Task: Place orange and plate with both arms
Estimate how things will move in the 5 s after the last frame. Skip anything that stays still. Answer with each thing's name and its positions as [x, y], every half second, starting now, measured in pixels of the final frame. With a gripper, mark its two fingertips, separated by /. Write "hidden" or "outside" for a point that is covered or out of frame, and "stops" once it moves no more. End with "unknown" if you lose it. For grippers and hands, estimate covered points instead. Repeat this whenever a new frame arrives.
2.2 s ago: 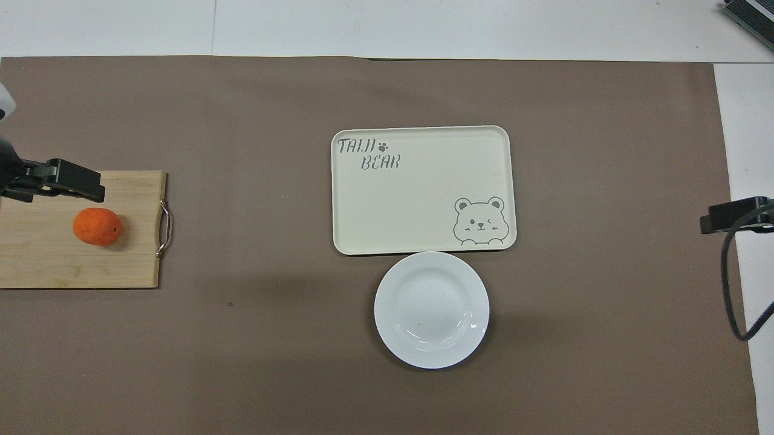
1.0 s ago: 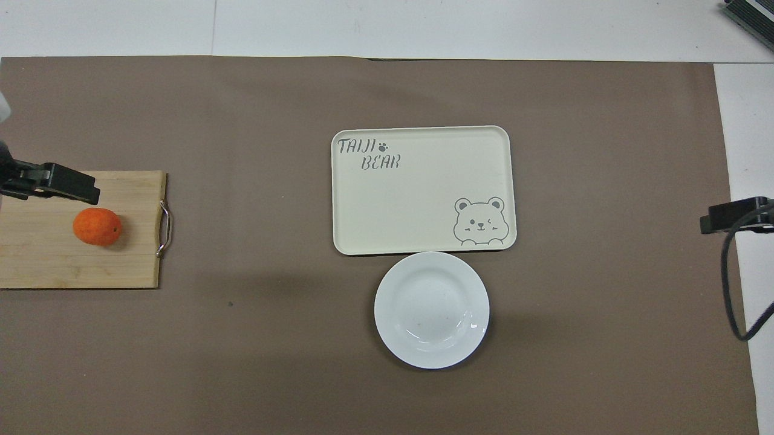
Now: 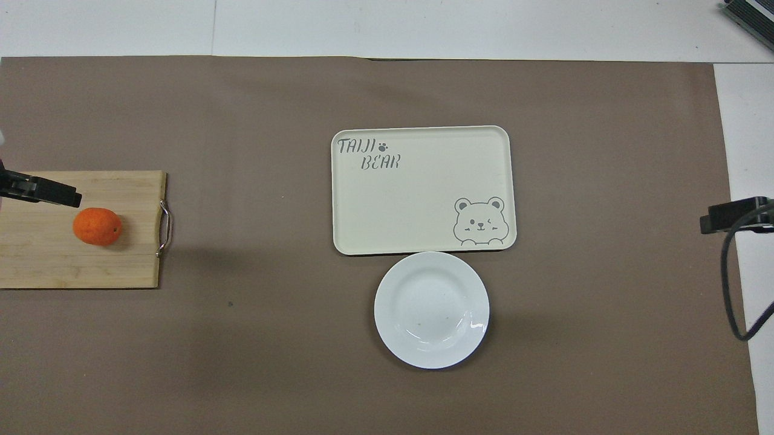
orange: [98, 226] [98, 226] [98, 226] [97, 226] [83, 216] [63, 199] [58, 189] [92, 192] [187, 216] [296, 260] hidden
robot's left gripper: [71, 198]/[15, 190] [77, 207]/[26, 200] [102, 218]/[57, 212] [119, 229]/[79, 225] [112, 224]/[78, 221] [88, 202]/[49, 200] [93, 194]/[45, 195] [117, 196]/[70, 196] [219, 217]/[173, 218] [312, 257]/[271, 260] [408, 295]/[371, 300]

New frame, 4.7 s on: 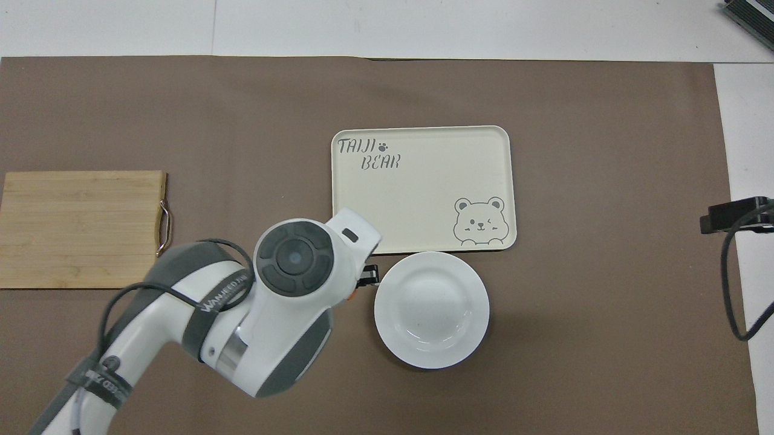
orange: [339, 282] hidden hidden hidden [429, 296] stops
robot's left gripper: [356, 277]/[317, 281] [431, 299]/[397, 305] [447, 299]/[415, 308] [456, 296]/[414, 311] [405, 262]/[357, 278] [315, 203]/[260, 213] [212, 178]/[156, 180] [120, 176]/[57, 176] [96, 208]/[29, 210] [93, 215]/[25, 217] [91, 215]/[23, 217]
robot's right gripper: outside/[710, 225] outside/[710, 225] outside/[710, 225] outside/[710, 225] outside/[710, 225] outside/[710, 225] outside/[708, 226] [773, 225]/[703, 223] [652, 226]/[606, 218] [557, 253]/[530, 248] [515, 286]/[497, 288]

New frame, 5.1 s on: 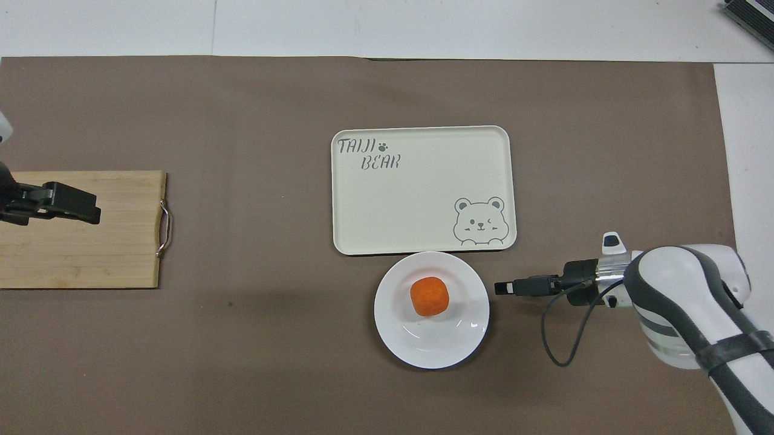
orange: [429, 296] [429, 296] [429, 296] [424, 293] [417, 286] [436, 277] [422, 212] [412, 213] stops
white round plate: [432, 309] [432, 309] [431, 309] [428, 309] [424, 303] [420, 257] [419, 191] [422, 195] [424, 207] stops
robot's right gripper: [511, 291]/[495, 293] [483, 301]/[466, 302] [475, 311]/[460, 312] [465, 308]/[464, 308] [463, 281]/[462, 281] [462, 238]/[461, 238] [462, 194]/[461, 193] [463, 197]/[462, 197] [463, 211]/[463, 210] [472, 208]/[461, 205] [523, 187]/[494, 182]

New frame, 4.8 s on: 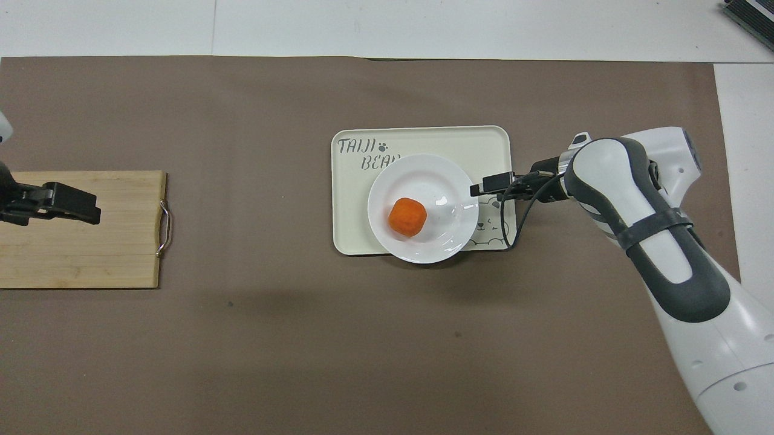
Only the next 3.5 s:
robot's right gripper: [496, 196]/[474, 192] [565, 175]/[527, 171] [640, 202]/[592, 198] [723, 221]/[668, 213] outside/[713, 202] [773, 203]/[702, 203] [773, 201]/[702, 205] [769, 204]/[699, 209]

